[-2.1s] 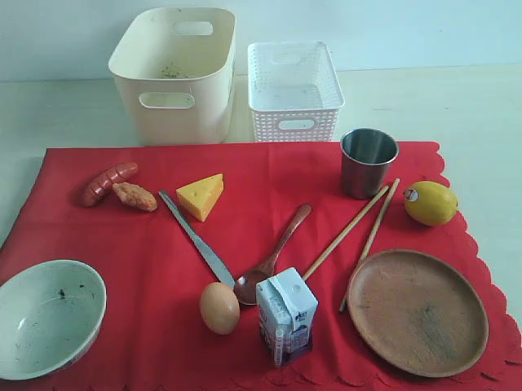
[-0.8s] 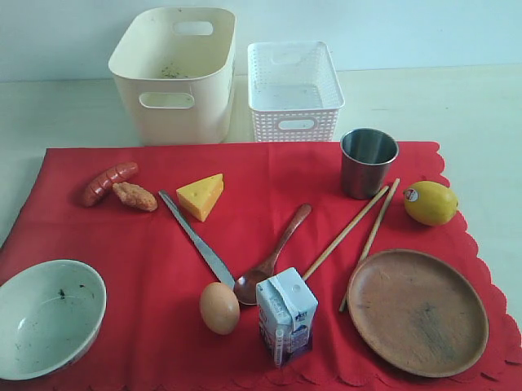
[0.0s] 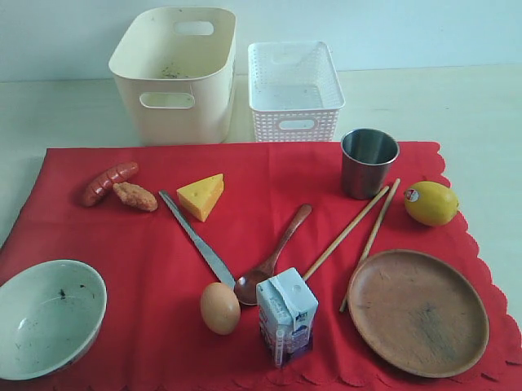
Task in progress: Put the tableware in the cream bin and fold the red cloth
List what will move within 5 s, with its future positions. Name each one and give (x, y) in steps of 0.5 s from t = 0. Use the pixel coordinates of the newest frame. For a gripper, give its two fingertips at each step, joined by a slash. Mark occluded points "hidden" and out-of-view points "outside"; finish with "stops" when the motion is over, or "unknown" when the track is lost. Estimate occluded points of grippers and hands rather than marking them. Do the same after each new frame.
yellow lemon: (430, 203) (430, 203) (430, 203) (430, 203) (430, 203) (430, 203) (430, 203) (444, 166) (485, 33) hidden (291, 46)
robot's right gripper: outside (520, 194)/(520, 194) (439, 151)/(466, 155) (400, 116)/(443, 120) (387, 135)/(431, 128) (397, 184)/(457, 166) (397, 215)/(444, 199) (406, 190)/(448, 177) (462, 10)/(519, 11) (318, 12)/(366, 3) (273, 57)/(309, 49)

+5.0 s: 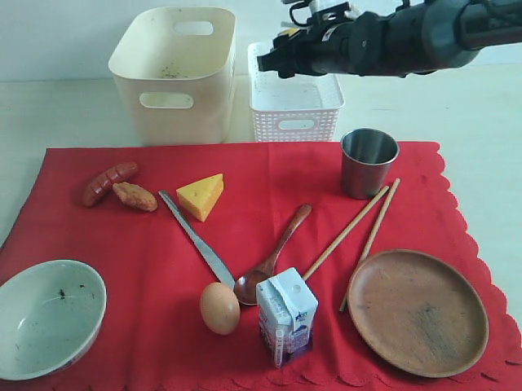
yellow lemon: (291, 46) (287, 67) (288, 85) (290, 102) (288, 109) (285, 110) hidden hidden hidden (284, 110) (284, 110)
robot's right gripper: (273, 57)/(309, 49) (270, 81)/(304, 72) (268, 82)/(306, 70) (261, 72)/(311, 56) (358, 23)/(359, 23) (322, 74)/(322, 74) (246, 96)/(247, 96) (239, 124)/(239, 124) (125, 183)/(125, 183) (94, 209)/(127, 175) (115, 213)/(144, 182)

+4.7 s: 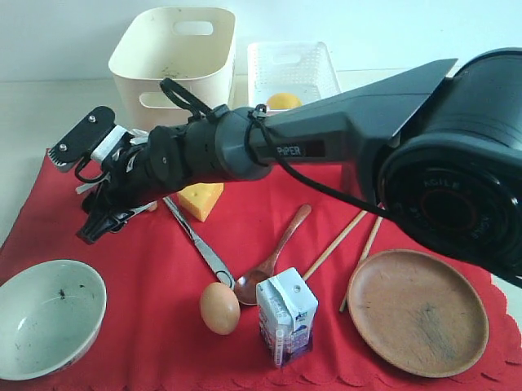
fried chicken nugget: (135, 196) hidden hidden (131, 151) (200, 113) (257, 77) (295, 44) (317, 40) (314, 75) (313, 90) (311, 104)
robot's right gripper: (95, 214)/(126, 181) (126, 214)/(143, 193) (122, 207)/(140, 185) (128, 177)/(149, 157) (179, 141)/(201, 124) (275, 93)/(299, 79) (309, 51)/(334, 39) (303, 66)/(327, 56) (303, 82)/(326, 73) (297, 90)/(332, 77) (293, 70)/(335, 55)

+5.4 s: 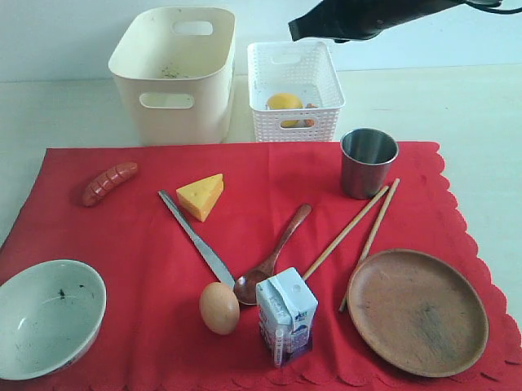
robot's right gripper: (316, 28)/(321, 27) (283, 96)/(284, 96) (203, 138)/(203, 137) (200, 134)/(201, 133) (204, 150)/(204, 150) (198, 170)/(215, 158) (177, 171)/(227, 130) (178, 172)/(225, 126) (175, 189)/(217, 144) (174, 204)/(214, 161) (180, 201)/(218, 163)

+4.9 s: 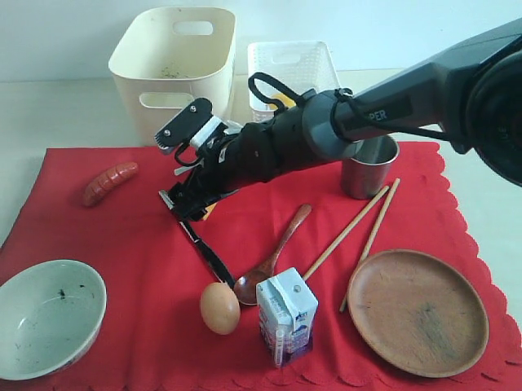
yellow lemon: (284, 110) (284, 110) (284, 110) (284, 110) hidden (284, 110) (285, 107) (285, 103) (286, 100) (288, 98) hidden
yellow cheese wedge: (202, 196) (204, 195) (207, 188) (219, 153) (282, 116) (282, 94) (285, 100) (289, 110) (293, 121) (294, 122) hidden
robot's right gripper: (180, 202)/(219, 163) (185, 201)/(216, 171) (182, 192)/(215, 163) (184, 154)/(220, 126) (261, 112)/(297, 93) (267, 78)/(306, 63) (267, 79)/(306, 64) (267, 78)/(306, 63) (266, 84)/(308, 61) (293, 62)/(296, 61) (280, 125)/(280, 125)

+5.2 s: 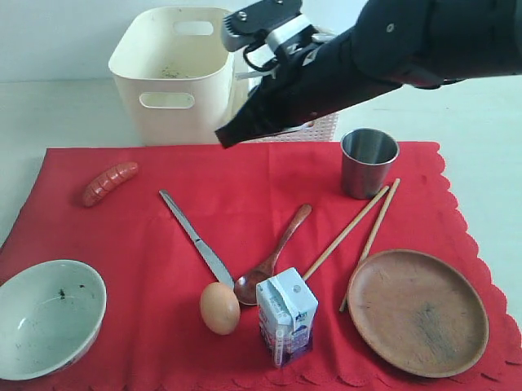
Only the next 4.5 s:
red sausage: (109, 182) (109, 182) (109, 182) (108, 182) (105, 182) (103, 181) (101, 171) (101, 159) (112, 134) (230, 80)
robot's right gripper: (245, 121)/(245, 121) (170, 131)/(170, 131) (106, 147)/(124, 133) (96, 187)/(126, 144) (108, 200)/(125, 153) (109, 186)/(116, 166) (107, 181)/(115, 161) (102, 167)/(114, 149) (122, 134)/(137, 121) (209, 108)/(227, 96)

